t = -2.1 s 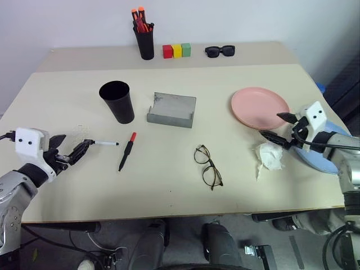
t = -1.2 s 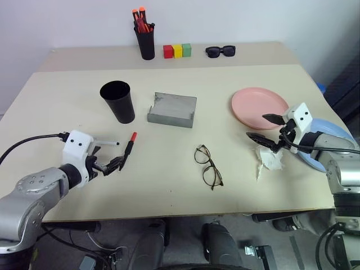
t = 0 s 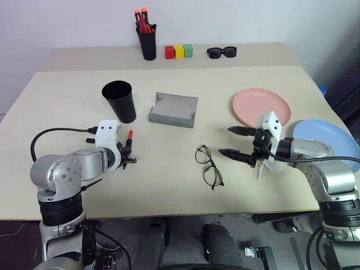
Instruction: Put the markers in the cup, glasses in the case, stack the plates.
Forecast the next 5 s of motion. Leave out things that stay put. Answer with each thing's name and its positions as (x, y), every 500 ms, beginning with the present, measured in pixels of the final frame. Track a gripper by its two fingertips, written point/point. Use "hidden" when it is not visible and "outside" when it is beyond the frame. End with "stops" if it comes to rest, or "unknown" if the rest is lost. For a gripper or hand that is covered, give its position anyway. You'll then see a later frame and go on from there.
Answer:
black marker with red cap: (127, 150) (123, 103) (106, 49) (112, 59) (111, 64) (122, 84) (126, 100) stops
white marker with black cap: (101, 143) (101, 143) (101, 143) (101, 143) (101, 143) (101, 143) (101, 143) (101, 143) hidden hidden (106, 53)
left gripper: (121, 148)/(128, 150) (120, 107)/(125, 109) (105, 53)/(110, 52) (110, 60)/(115, 59) (109, 64)/(114, 63) (99, 64)/(121, 65) (80, 84)/(107, 77) (90, 152)/(109, 137) (99, 146)/(103, 141) (78, 117)/(83, 114) (104, 53)/(109, 52)
right gripper: (218, 150)/(227, 129) (205, 152)/(213, 129) (190, 147)/(200, 124) (186, 145)/(197, 121) (181, 130)/(194, 110) (180, 124)/(194, 103) (181, 126)/(194, 104) (188, 132)/(199, 109) (190, 135)/(200, 113) (190, 134)/(201, 112) (187, 103)/(204, 85)

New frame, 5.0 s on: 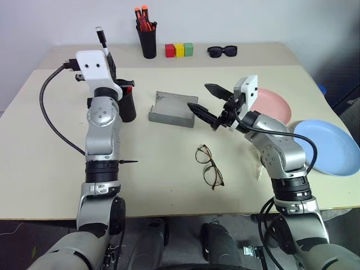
white marker with black cap: (106, 53) (111, 59) hidden hidden hidden hidden hidden hidden (116, 129) stops
left gripper: (104, 53)/(109, 52) (107, 60)/(113, 59) (101, 67)/(114, 65) (97, 81)/(111, 79) (91, 98)/(108, 97) (86, 115)/(105, 115) (87, 126)/(104, 124) (87, 138)/(102, 133) (85, 141)/(103, 131) (103, 135)/(118, 128) (103, 124)/(108, 122)
right gripper: (187, 103)/(204, 85) (189, 102)/(207, 84) (188, 103)/(206, 85) (188, 104)/(205, 86) (187, 105)/(204, 87) (187, 106)/(204, 88) (187, 109)/(204, 90) (187, 110)/(203, 92) (184, 113)/(199, 94) (184, 115)/(199, 96) (184, 129)/(196, 106)

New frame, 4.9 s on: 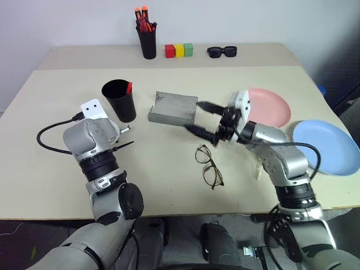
white marker with black cap: (116, 129) hidden (102, 47) (106, 63) (120, 85) hidden (115, 105) stops
gray glasses case: (173, 110) (173, 110) (173, 110) (173, 110) (173, 110) (173, 110) (173, 110) (173, 110) (169, 111) (171, 124) (172, 132)
left gripper: (112, 132)/(117, 129) (67, 93)/(71, 91) (101, 52)/(107, 51) (105, 67)/(110, 66) (101, 70)/(115, 69) (100, 66)/(128, 64) (162, 93)/(181, 108) (158, 110)/(170, 124) (167, 118)/(171, 123) (166, 134)/(169, 139) (167, 137)/(169, 146)
right gripper: (184, 125)/(196, 103) (182, 142)/(192, 117) (181, 121)/(194, 98) (181, 116)/(196, 95) (180, 117)/(195, 95) (182, 119)/(196, 97) (204, 127)/(217, 103) (215, 148)/(226, 124) (215, 148)/(226, 124) (215, 151)/(224, 128) (213, 157)/(222, 137)

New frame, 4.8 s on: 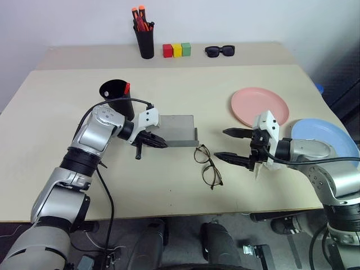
gray glasses case: (172, 131) (171, 133) (172, 134) (170, 133) (169, 132) (169, 133) (169, 134) (171, 134) (173, 133) (174, 133) (171, 138)
tortoiseshell eyeglasses: (209, 167) (209, 167) (209, 167) (208, 166) (197, 146) (179, 121) (167, 129) (172, 136) (173, 136) (174, 136) (171, 140)
left gripper: (165, 141)/(168, 146) (168, 130)/(171, 145) (166, 144)/(170, 165) (159, 155)/(166, 176) (146, 151)/(156, 170) (129, 147)/(141, 163) (116, 144)/(131, 159) (119, 139)/(133, 151) (141, 121)/(149, 126) (163, 107)/(166, 110) (167, 115)/(168, 117)
right gripper: (213, 154)/(222, 132) (212, 162)/(221, 145) (206, 166)/(217, 155) (205, 164)/(211, 159) (198, 143)/(200, 141) (181, 120)/(183, 117) (167, 128)/(169, 125) (172, 132)/(173, 122) (186, 138)/(187, 116) (204, 149)/(210, 128) (208, 149)/(216, 128)

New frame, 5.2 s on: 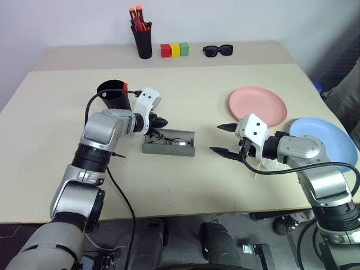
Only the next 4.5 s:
gray glasses case: (169, 142) (169, 146) (169, 149) (170, 150) stops
pink plate: (260, 108) (260, 108) (259, 108) (272, 104) (304, 96) (323, 123) (328, 138) (331, 146) stops
crumpled white tissue: (269, 157) (269, 157) (269, 157) (269, 157) (269, 157) (270, 157) (272, 156) (277, 151) (332, 138) (328, 150)
left gripper: (166, 120)/(168, 123) (169, 128)/(171, 130) (172, 134)/(174, 136) (178, 138)/(180, 141) (193, 141)/(195, 143) (200, 142)/(201, 145) (201, 144)/(203, 147) (203, 146)/(205, 148) (197, 141)/(199, 144) (174, 130)/(176, 133)
right gripper: (209, 147)/(217, 127) (221, 139)/(228, 123) (236, 129)/(241, 120) (254, 122)/(257, 117) (282, 117)/(286, 113) (286, 140)/(292, 134) (274, 150)/(283, 142) (274, 151)/(279, 145) (320, 132)/(328, 125) (286, 119)/(309, 101)

